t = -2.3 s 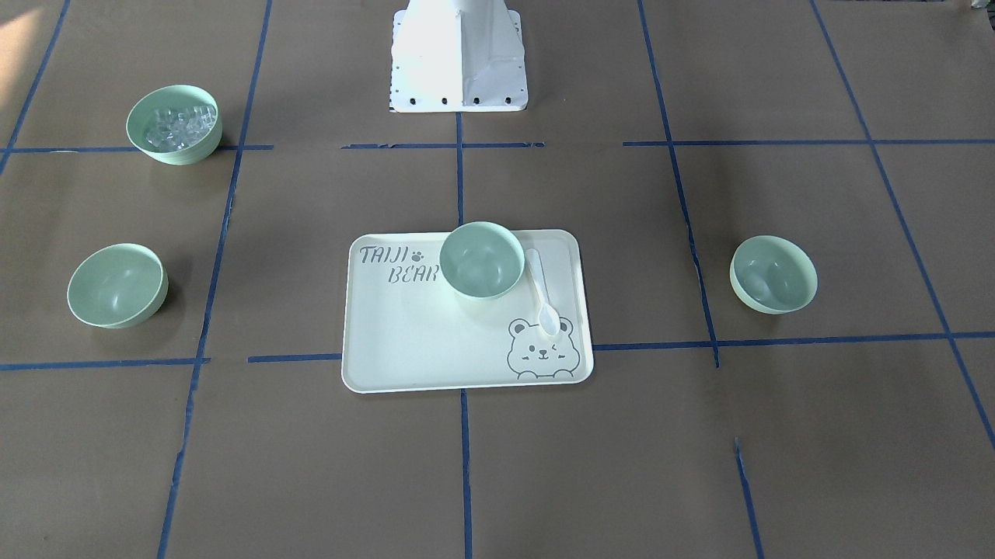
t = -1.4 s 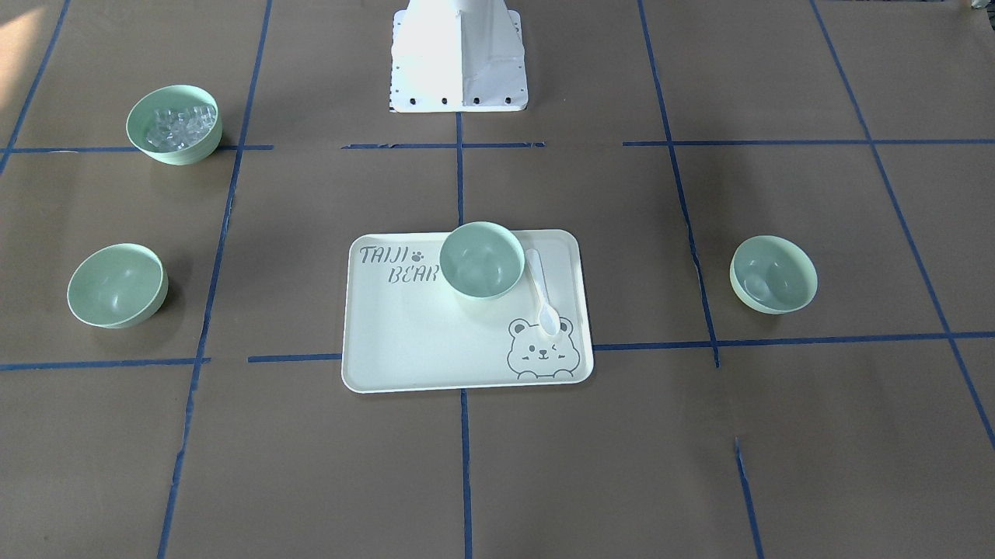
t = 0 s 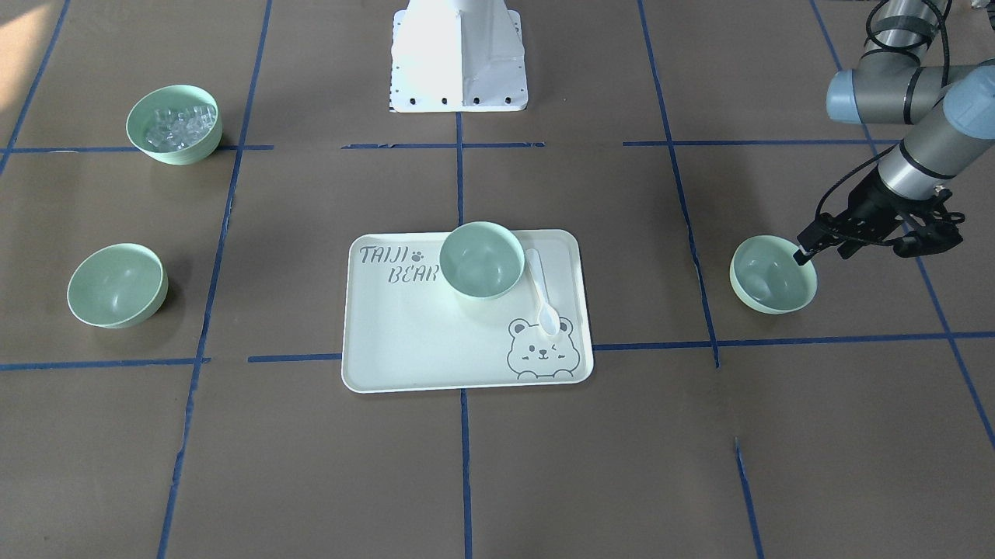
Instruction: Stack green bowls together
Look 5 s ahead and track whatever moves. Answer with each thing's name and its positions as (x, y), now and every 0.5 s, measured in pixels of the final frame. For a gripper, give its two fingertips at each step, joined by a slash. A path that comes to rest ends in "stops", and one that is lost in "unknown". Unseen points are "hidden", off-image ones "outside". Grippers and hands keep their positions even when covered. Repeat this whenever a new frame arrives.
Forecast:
empty green bowl: (773, 275) (774, 270) (774, 266) (775, 266) (746, 266) (681, 267) (615, 268) (581, 263) (559, 256) (534, 253) (509, 251)
robot's left gripper: (841, 256)/(799, 261) (821, 262)/(782, 266) (801, 263)/(799, 264) (821, 253)/(819, 253) (766, 265)/(764, 266) (665, 261)/(662, 262) (630, 256)/(627, 257) (618, 251)/(615, 252) (589, 244)/(587, 245) (545, 234)/(542, 235) (529, 232)/(527, 233)
robot's right gripper: outside outside outside outside (22, 269)/outside (69, 271)/(5, 276) (101, 282)/(39, 287) (116, 286)/(70, 290) (100, 287)/(95, 287) (83, 288)/(80, 288) (79, 292)/(77, 292)

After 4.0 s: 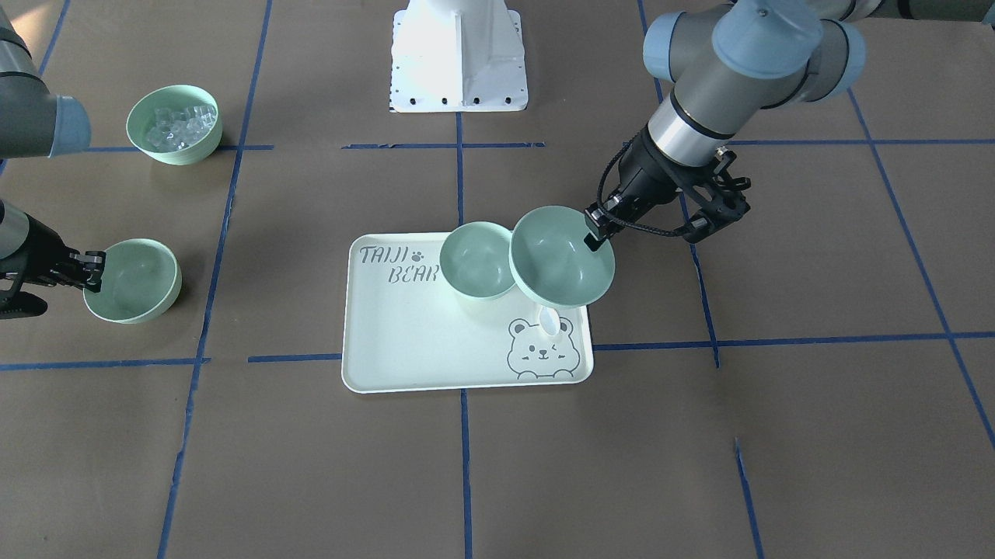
empty green bowl: (561, 256) (536, 254) (512, 251) (487, 248) (484, 251) stops
empty green bowl: (132, 281) (127, 283) (123, 285) (118, 287) (205, 279) (293, 271) (380, 257) (454, 229) (471, 225) (471, 235) (473, 242)
robot's left gripper: (594, 245)/(592, 246) (548, 235)/(545, 236) (530, 232)/(527, 233) (524, 235)/(522, 236) (542, 222)/(503, 236) (591, 235)/(539, 248) (699, 254)/(640, 264) (791, 270)/(727, 276) (814, 274)/(749, 280) stops
robot's right gripper: (100, 287)/(95, 288) (85, 288)/(82, 288) (78, 291)/(75, 292) (86, 291)/(83, 291) (96, 295)/(93, 295) (208, 291)/(205, 291) (352, 257)/(349, 258) (416, 230)/(413, 231) (432, 226)/(430, 226) (433, 235)/(431, 235) (440, 241)/(435, 241)

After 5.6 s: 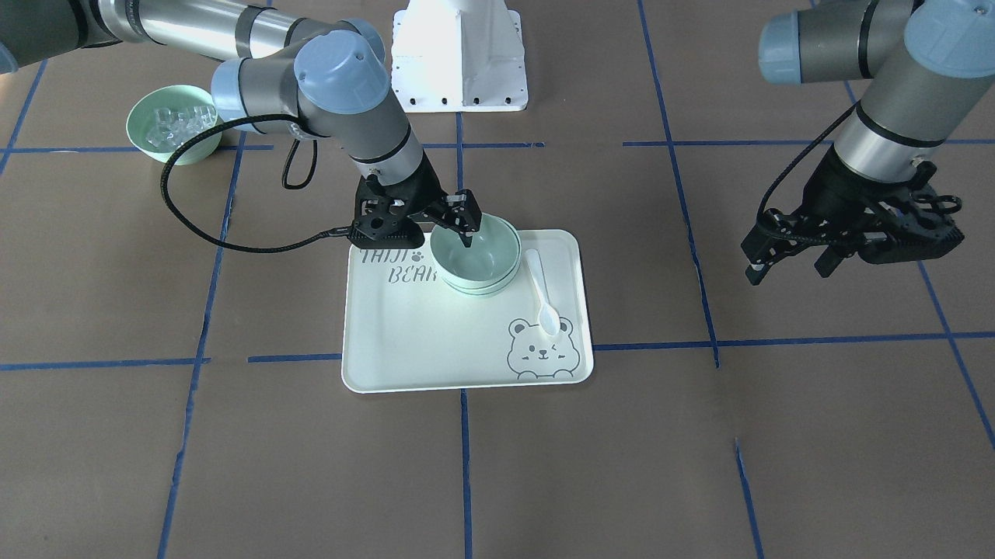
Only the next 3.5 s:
robot's left gripper: (817, 273)/(752, 279) (828, 274)/(763, 280) (952, 275)/(876, 273) outside outside outside stops
robot's right gripper: (466, 242)/(419, 243) (395, 266)/(333, 266) (182, 282)/(103, 293) outside outside outside outside outside

